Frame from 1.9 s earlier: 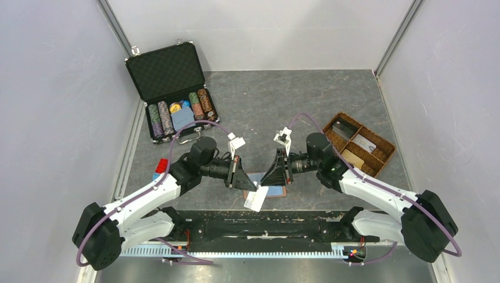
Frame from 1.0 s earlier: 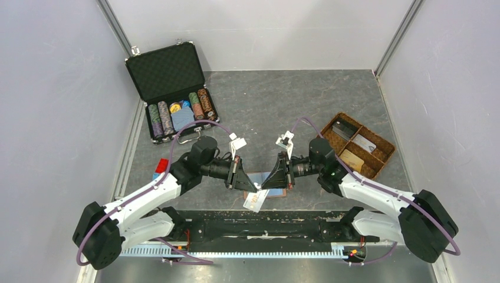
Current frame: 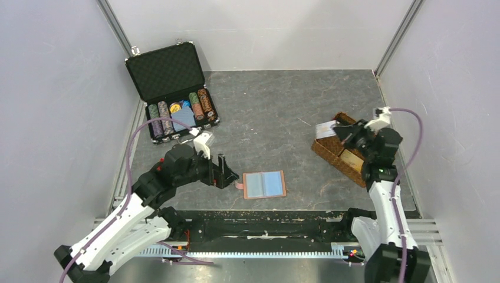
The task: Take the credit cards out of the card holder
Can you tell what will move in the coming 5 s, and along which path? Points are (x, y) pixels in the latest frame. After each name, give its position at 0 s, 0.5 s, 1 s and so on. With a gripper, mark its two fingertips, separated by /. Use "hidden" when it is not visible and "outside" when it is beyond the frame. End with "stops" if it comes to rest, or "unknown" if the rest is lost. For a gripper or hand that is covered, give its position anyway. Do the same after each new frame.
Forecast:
white credit card: (327, 129) (364, 132) (369, 137) (368, 139) (366, 141) (365, 142) (364, 143) (365, 144) (365, 144) hidden (365, 144)
robot's left gripper: (221, 169)/(238, 175) (214, 166)/(232, 172) (214, 167)/(232, 172) (213, 166)/(230, 172) (213, 166)/(230, 172) (214, 167)/(231, 173) (214, 167)/(231, 173) (214, 167)/(232, 173) (209, 165)/(228, 170) (196, 162)/(217, 165) (188, 160)/(208, 162)
robot's right gripper: (334, 128)/(334, 128) (374, 131)/(374, 131) (378, 137)/(378, 137) (375, 139)/(375, 139) (373, 141)/(373, 141) (371, 143)/(371, 143) (372, 140)/(373, 143) (372, 141)/(375, 145) (361, 129)/(365, 132) (308, 137)/(316, 138) (260, 174)/(273, 170)

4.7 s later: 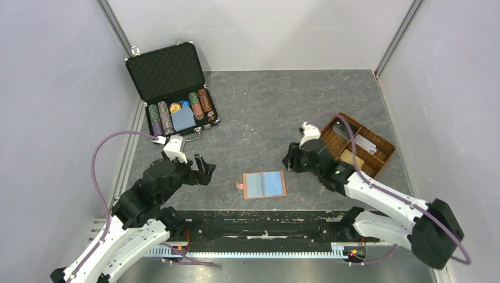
orange credit card: hidden hidden hidden hidden hidden hidden (263, 191) (255, 192) stops
brown card holder with blue sleeves: (264, 184) (264, 184) (264, 184) (265, 184) (268, 185) (274, 186) (274, 188) (266, 190) stops
robot's left gripper: (193, 161)/(214, 164) (184, 159)/(204, 161) (184, 159)/(204, 161) (184, 159)/(204, 161) (184, 159)/(205, 161) (204, 167)/(223, 168) (225, 183)/(240, 182) (233, 189)/(246, 187) (236, 193)/(244, 191) (242, 192)/(242, 192) (240, 192)/(240, 192)
robot's right gripper: (283, 160)/(292, 159) (244, 179)/(260, 174) (246, 186)/(262, 180) (249, 185)/(256, 183) (254, 185)/(255, 185) (265, 183)/(266, 183) (269, 185)/(269, 185) (262, 185)/(262, 185) (261, 184)/(261, 184) (260, 185)/(261, 185) (271, 177)/(278, 177)

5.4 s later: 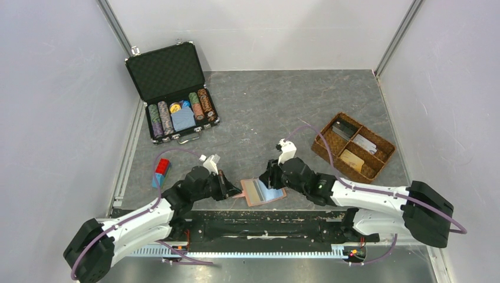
robot's left gripper: (241, 191)/(241, 191) (241, 191)/(241, 191) (240, 191)/(240, 191) (240, 191)/(240, 191) (240, 191)/(240, 191) (240, 191)/(240, 191) (239, 192)/(239, 192) (237, 194)/(237, 194) (237, 194)/(237, 194) (234, 183)/(238, 182) (226, 182)/(232, 181)
robot's right gripper: (260, 177)/(268, 174) (248, 192)/(259, 186) (250, 193)/(258, 189) (249, 193)/(258, 188) (248, 195)/(257, 190) (251, 194)/(260, 190) (258, 189)/(266, 184) (258, 187)/(271, 180) (259, 191)/(274, 182) (250, 195)/(266, 183) (240, 191)/(250, 184)

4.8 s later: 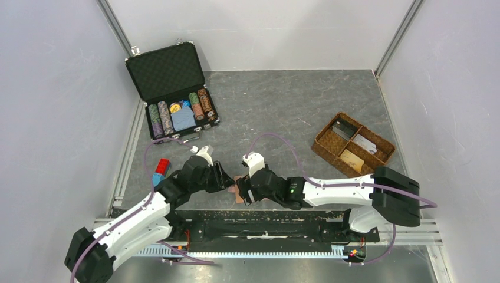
orange credit card: hidden (262, 188) (262, 188) (261, 188) (260, 188) (259, 188) (259, 188) (256, 188) (250, 188) (248, 191) (252, 199)
robot's left gripper: (228, 183)/(234, 182) (234, 181)/(239, 180) (247, 178)/(250, 177) (247, 185)/(251, 184) (252, 186)/(256, 185) (253, 187)/(253, 187) (255, 187)/(255, 187) (253, 187)/(253, 187) (244, 187)/(244, 187) (244, 192)/(244, 192) (248, 197)/(248, 197)
robot's right gripper: (240, 193)/(256, 182) (252, 184)/(256, 181) (261, 181)/(264, 180) (264, 186)/(267, 185) (265, 186)/(267, 185) (265, 186)/(267, 185) (265, 186)/(267, 185) (265, 186)/(267, 185) (265, 187)/(267, 185) (262, 186)/(265, 181) (260, 195)/(261, 188)

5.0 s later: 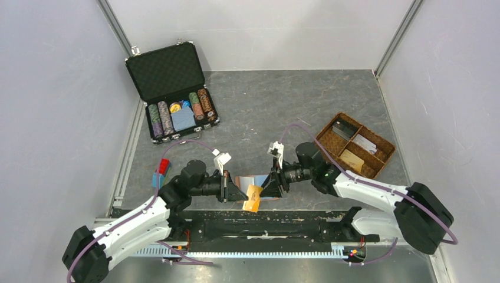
orange credit card: (252, 199) (254, 199) (256, 196) (283, 153) (340, 140) (353, 146) (354, 155) stops
robot's left gripper: (248, 197)/(248, 197) (249, 197)/(249, 197) (249, 197)/(250, 197) (234, 176)/(247, 181) (221, 172)/(236, 177) (221, 173)/(236, 178) (222, 173)/(236, 180) stops
robot's right gripper: (260, 195)/(261, 187) (257, 194)/(257, 190) (258, 191)/(258, 191) (278, 154)/(278, 154) (339, 136)/(339, 136) (369, 145)/(369, 145) (360, 155)/(360, 155) stops

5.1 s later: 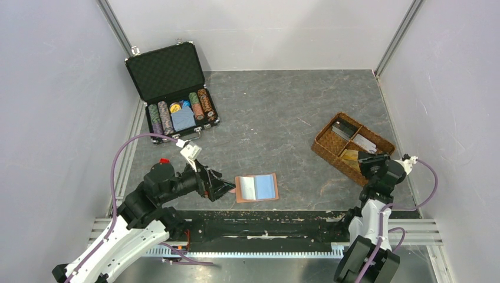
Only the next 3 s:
robot's left gripper: (223, 174)/(235, 183) (223, 174)/(235, 183) (222, 174)/(234, 184) (221, 173)/(233, 183) (218, 170)/(232, 178) (203, 157)/(221, 164) (194, 159)/(213, 164)
robot's right gripper: (360, 152)/(361, 156) (358, 155)/(362, 161) (359, 158)/(364, 166) (358, 136)/(366, 144) (312, 122)/(325, 123) (279, 144)/(301, 135) (292, 155)/(314, 148)

